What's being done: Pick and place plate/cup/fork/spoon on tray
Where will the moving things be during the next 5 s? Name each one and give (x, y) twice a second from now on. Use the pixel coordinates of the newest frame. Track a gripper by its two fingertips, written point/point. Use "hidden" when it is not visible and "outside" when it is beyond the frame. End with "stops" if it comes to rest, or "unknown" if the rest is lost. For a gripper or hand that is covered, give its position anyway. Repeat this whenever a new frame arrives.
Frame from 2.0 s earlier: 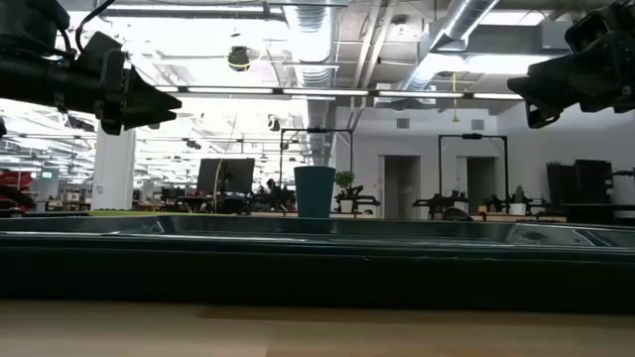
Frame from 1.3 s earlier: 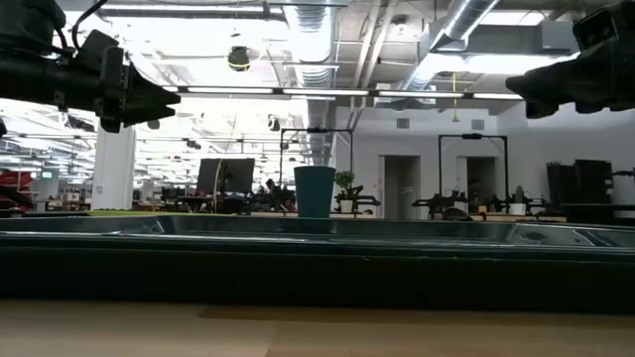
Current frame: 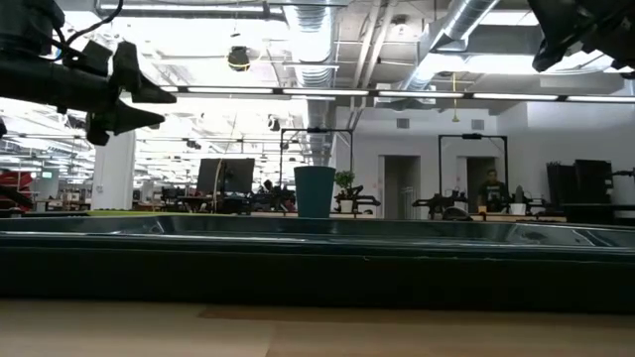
fork with peach handle: hidden hidden hidden hidden hidden hidden hidden hidden hidden (69, 189) (164, 159)
robot's left gripper: (165, 118)/(177, 102) (164, 102)/(174, 82) (167, 88)/(174, 64) (151, 131)/(172, 117) (92, 179)/(121, 174) (9, 197)/(56, 200) outside outside (14, 222)/(22, 222) (74, 188)/(81, 187) (171, 166)/(178, 165)
robot's right gripper: outside (524, 1)/(509, 23) (515, 13)/(504, 33) (512, 17)/(502, 38) (512, 18)/(502, 38) (507, 30)/(498, 50) (505, 37)/(496, 56) (505, 38)/(496, 57) (505, 39)/(496, 58) (505, 38)/(496, 58) (501, 56)/(493, 77)

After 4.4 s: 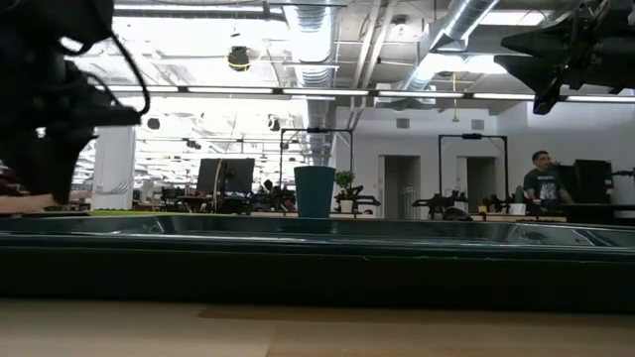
fork with peach handle: (48, 200) (155, 145) (204, 194) (241, 203) (237, 204) (201, 211) (218, 219) (219, 227) (217, 231) (227, 231) (227, 231)
robot's left gripper: (54, 201)/(62, 201) (161, 154)/(168, 153) (218, 220)/(226, 218) (240, 206)/(248, 204) (244, 204)/(253, 202) (213, 214)/(221, 212) (212, 236)/(221, 234) (208, 249)/(229, 246) (212, 245)/(252, 240) (222, 223)/(275, 217) (216, 173)/(269, 159)
robot's right gripper: (505, 39)/(496, 58) (501, 52)/(493, 72) (500, 64)/(492, 85) (499, 71)/(492, 93) (504, 74)/(497, 99) (504, 77)/(498, 102) (504, 77)/(498, 102) (504, 77)/(498, 103) (524, 39)/(511, 68) (577, 93)/(577, 119) outside

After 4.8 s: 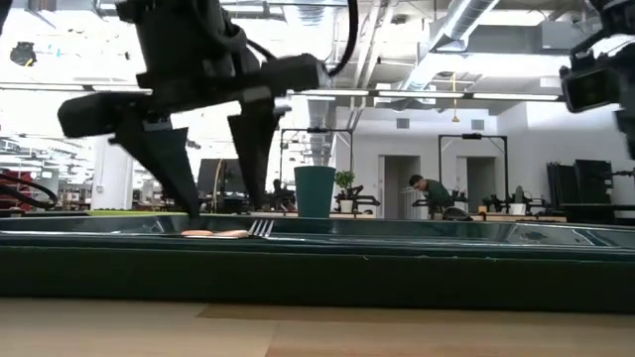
robot's left gripper: (200, 212)/(256, 205) (241, 127)/(288, 107) (241, 122)/(288, 101) (241, 121)/(287, 101) (245, 119)/(290, 99) (250, 117)/(293, 98) (251, 116)/(293, 98) (248, 118)/(290, 100) (248, 118)/(290, 100) (269, 108)/(312, 86) (360, 72)/(401, 38)
robot's right gripper: (633, 115)/outside outside outside outside outside outside outside outside outside outside outside

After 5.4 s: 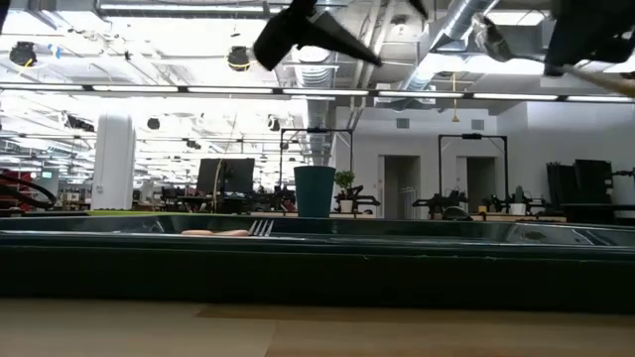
spoon with orange handle: (568, 68) (550, 82) (533, 96) (516, 109) (485, 129) (453, 150) (356, 145) (187, 129) (153, 194) (178, 208) (195, 214)
robot's left gripper: (387, 61)/(428, 18) (401, 70)/(441, 26) (403, 81)/(440, 41) (418, 66)/(424, 59) (412, 70)/(412, 70) (404, 82)/(404, 82) (333, 111)/(333, 111) (239, 76)/(239, 76) (227, 158)/(227, 158) (234, 191)/(234, 191) (244, 194)/(244, 194)
robot's right gripper: (551, 70)/(551, 70) (498, 90)/(498, 90) (483, 89)/(483, 89) (473, 93)/(473, 93) (461, 94)/(461, 94) (467, 81)/(468, 98) (560, 42)/(541, 84) (630, 33)/(598, 76) (620, 36)/(594, 77) (616, 36)/(592, 76) (616, 41)/(592, 80)

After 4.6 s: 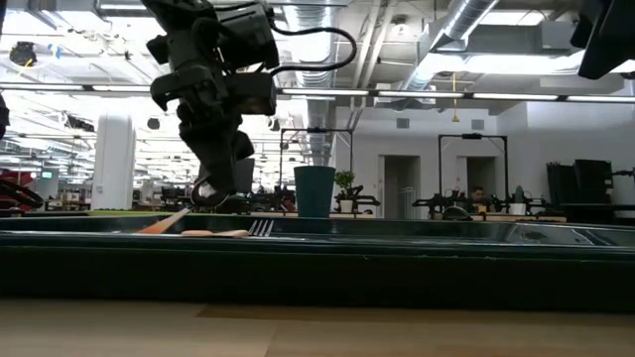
fork with peach handle: (227, 231) (227, 231) (233, 231) (244, 230) (248, 230) (248, 230) (248, 230) (248, 230) (246, 230) (240, 231) (239, 231)
spoon with orange handle: (181, 211) (198, 214) (208, 218) (213, 224) (246, 221) (254, 229) (254, 231) (254, 231) (252, 232) (246, 233) (251, 233)
robot's left gripper: (232, 195)/(232, 195) (247, 196)/(247, 196) (217, 226)/(216, 226) (222, 226)/(220, 226) (209, 231)/(202, 231) (215, 204)/(209, 199) (278, 82)/(275, 50) outside outside outside outside
robot's right gripper: (616, 38)/(592, 78) (615, 41)/(592, 80) (604, 49)/(585, 85) (589, 56)/(574, 89) (589, 56)/(573, 89) (589, 56)/(572, 89) (415, 142)/(406, 147) (326, 215)/(323, 211) (293, 203)/(291, 199) (283, 235)/(281, 232) (290, 231)/(290, 231)

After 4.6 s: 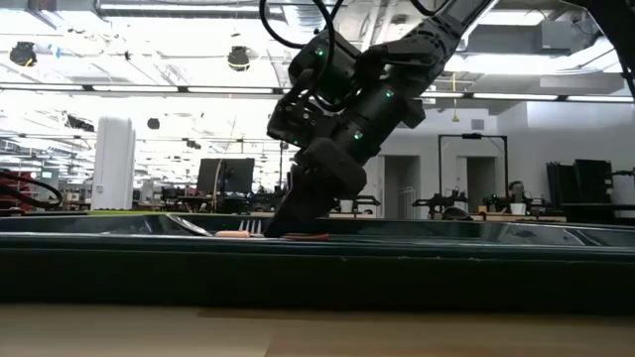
spoon with orange handle: (245, 233) (253, 233) (261, 233) (266, 233) (266, 233) (268, 233) (277, 233) (238, 192) (200, 152) (99, 166) (154, 196)
robot's left gripper: outside outside (186, 128)/(194, 131) (175, 182)/(205, 169) (188, 206)/(220, 190) (194, 237)/(225, 222) (211, 228)/(218, 225) (247, 207)/(247, 207) (205, 112)/(205, 112) (152, 115)/(152, 115) (219, 166)/(219, 166)
robot's right gripper: (284, 236)/(283, 234) (291, 222)/(291, 222) (332, 60)/(331, 66) outside outside outside outside outside outside outside outside

